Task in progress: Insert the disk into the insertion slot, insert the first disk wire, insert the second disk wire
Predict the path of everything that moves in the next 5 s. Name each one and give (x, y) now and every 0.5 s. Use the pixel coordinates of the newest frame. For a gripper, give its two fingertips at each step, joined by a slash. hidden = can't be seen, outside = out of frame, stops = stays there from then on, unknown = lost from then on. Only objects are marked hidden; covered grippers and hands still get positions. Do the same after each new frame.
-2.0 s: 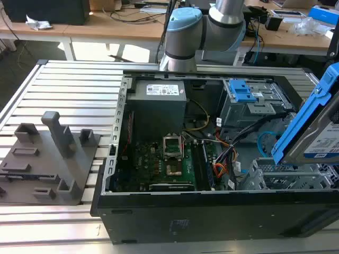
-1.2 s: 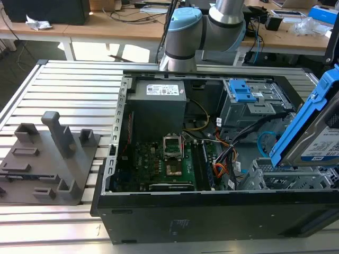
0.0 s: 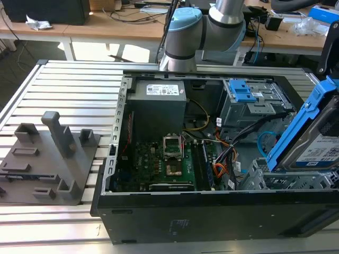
hard disk in blue caddy: (326, 129) (324, 133) (322, 134) (319, 133) (315, 132) (313, 132) (310, 134) (308, 137) (305, 140) (301, 145) (299, 148)
gripper: (316, 114)/(327, 129) (312, 118)/(323, 134) (310, 121)/(320, 137) (308, 117)/(318, 132) (302, 119)/(311, 132) (300, 118)/(308, 131) (297, 121)/(305, 134) (295, 124)/(303, 137) (291, 129)/(299, 142) (287, 135)/(294, 147) (286, 137)/(293, 149)

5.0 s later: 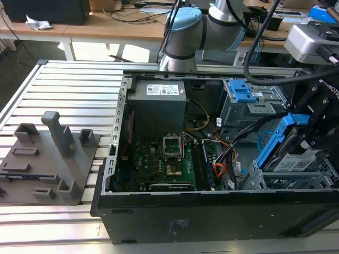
hard disk in blue caddy: (299, 148) (296, 153) (281, 179) (278, 184) stops
gripper: (286, 137)/(293, 149) (286, 137)/(293, 150) (285, 136)/(293, 150) (285, 135)/(293, 151) (289, 143)/(289, 144) (289, 143)/(289, 143) (289, 143)/(289, 143) (295, 143)/(295, 143) (305, 143)/(305, 143) (306, 140)/(306, 140) (299, 132)/(299, 132)

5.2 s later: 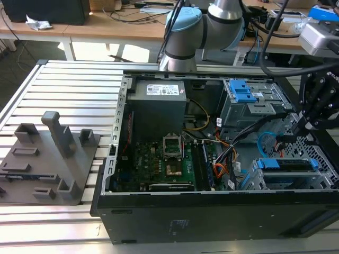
gripper: (298, 131)/(298, 132) (294, 129)/(294, 129) (292, 130)/(293, 130) (292, 130)/(293, 130) (291, 127)/(294, 133) (290, 129)/(293, 134) (287, 132)/(290, 137) (286, 134)/(289, 140) stops

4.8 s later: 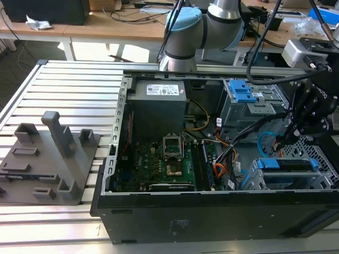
multicolored disk wire with black connector: (283, 142) (284, 142) (285, 143) (287, 146) (290, 149) (291, 151) (293, 153) stops
gripper: (287, 136)/(288, 138) (288, 136)/(289, 138) (290, 136)/(291, 139) (292, 140)/(293, 142) (295, 145)/(296, 147) (296, 147)/(298, 150) (299, 151)/(300, 154) (300, 153)/(301, 156) stops

